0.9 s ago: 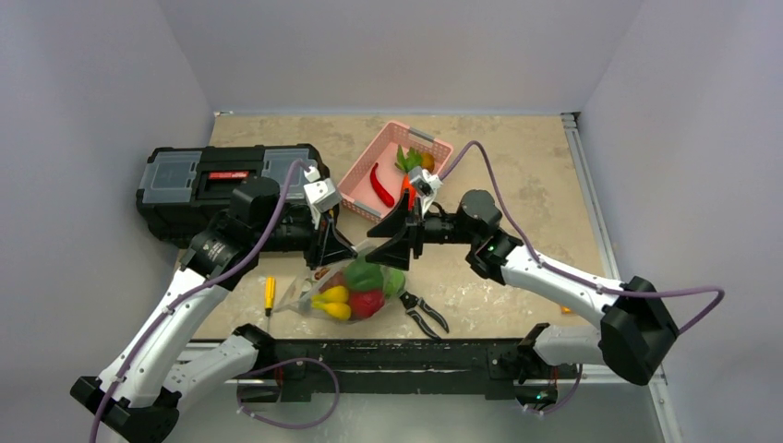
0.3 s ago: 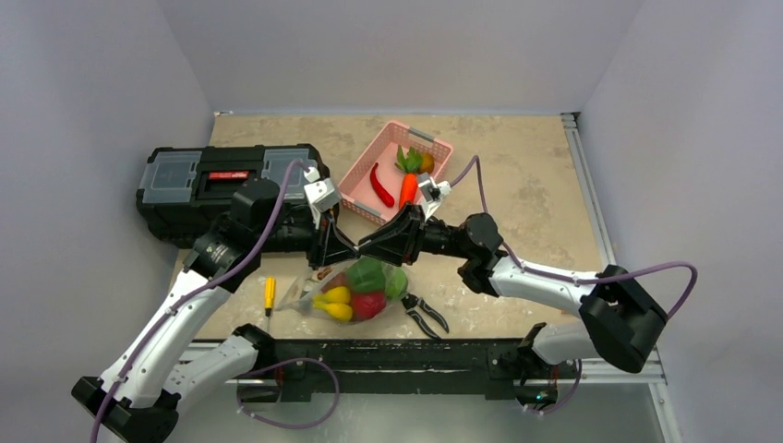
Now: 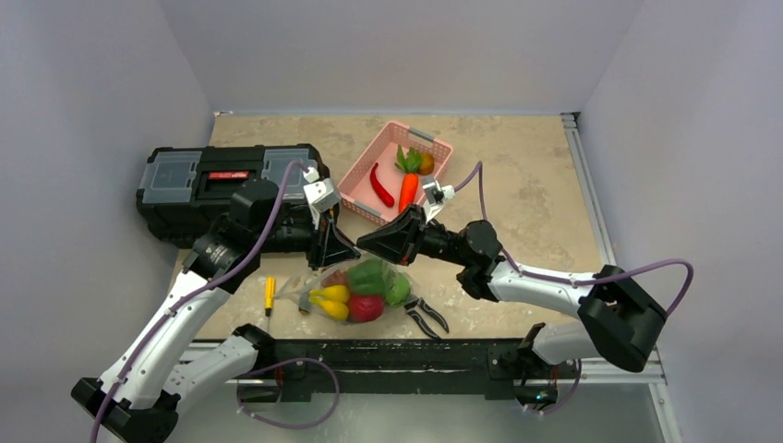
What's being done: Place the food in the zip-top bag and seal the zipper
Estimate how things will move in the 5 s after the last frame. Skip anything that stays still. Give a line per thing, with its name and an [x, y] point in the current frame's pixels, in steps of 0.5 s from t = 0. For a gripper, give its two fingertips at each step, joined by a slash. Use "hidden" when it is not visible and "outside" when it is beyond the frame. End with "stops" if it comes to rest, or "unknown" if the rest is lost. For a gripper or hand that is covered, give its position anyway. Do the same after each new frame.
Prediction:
clear zip-top bag of toy produce: [352, 288] [352, 288] [355, 286] [353, 284] [352, 286] [356, 289] [350, 285] [354, 286] [359, 281] [374, 268] [393, 259]
robot's right gripper: [357, 243]/[357, 240] [355, 243]/[355, 242] [366, 232]/[367, 231] [377, 233]/[379, 232] [371, 228]/[385, 205] [368, 252]/[367, 231] [365, 246]/[366, 230] [363, 247]/[363, 241] [364, 242]/[365, 241] [393, 219]/[395, 218] [433, 205]/[435, 205]

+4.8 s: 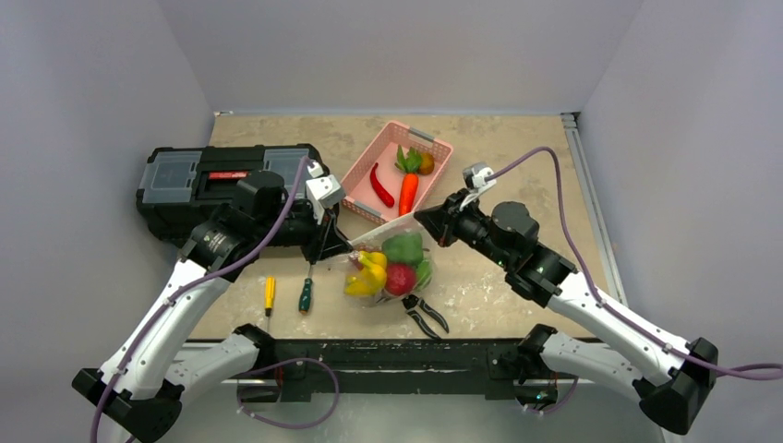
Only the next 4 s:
clear zip-top bag of toy produce: [384, 261] [410, 255] [446, 245] [465, 238] [483, 231] [492, 226] stops
robot's left gripper: [350, 244]/[352, 247] [353, 244]/[354, 246] [370, 234]/[377, 242] [345, 212]/[358, 223] [326, 214]/[342, 226] [323, 213]/[339, 226] [292, 205]/[323, 224] [210, 210]/[255, 225] [175, 223]/[224, 234]
robot's right gripper: [418, 211]/[419, 210] [452, 206]/[454, 205] [474, 206]/[476, 206] [509, 203]/[511, 203] [547, 197]/[548, 198] [536, 186]/[553, 195] [491, 164]/[532, 172] [532, 168]/[577, 172] [570, 171]/[616, 187]

